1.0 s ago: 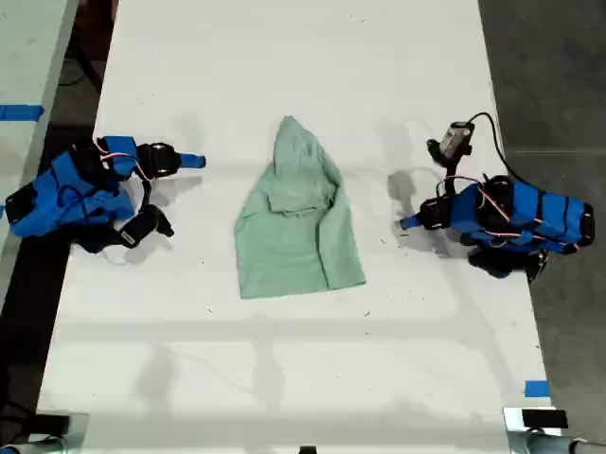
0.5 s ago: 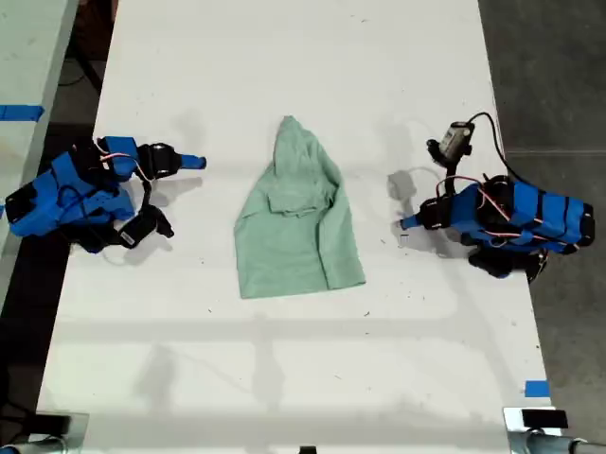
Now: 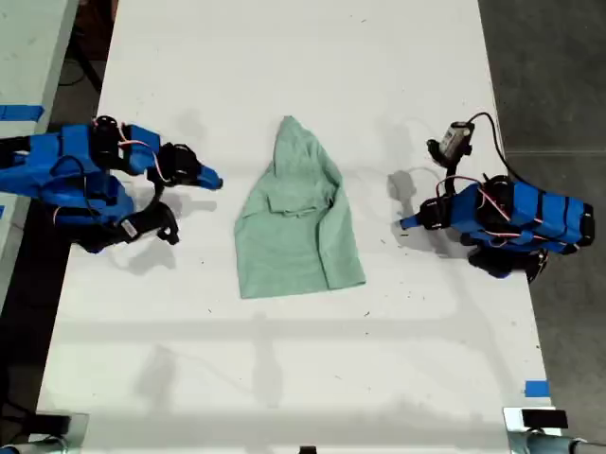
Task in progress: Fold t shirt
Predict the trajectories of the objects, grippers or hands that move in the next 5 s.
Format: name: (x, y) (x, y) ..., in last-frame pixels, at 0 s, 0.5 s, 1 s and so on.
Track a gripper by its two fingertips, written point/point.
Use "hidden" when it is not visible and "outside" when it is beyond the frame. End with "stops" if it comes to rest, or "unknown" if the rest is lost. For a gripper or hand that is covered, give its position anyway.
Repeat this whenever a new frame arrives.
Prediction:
robot's left gripper: (220, 187)/(220, 187) (234, 261)/(248, 257) (233, 262)/(234, 262) (247, 248)/(247, 248) (299, 254)/(306, 255) (275, 203)/(276, 203) (202, 158)/(202, 158) (206, 174)/(206, 174) stops

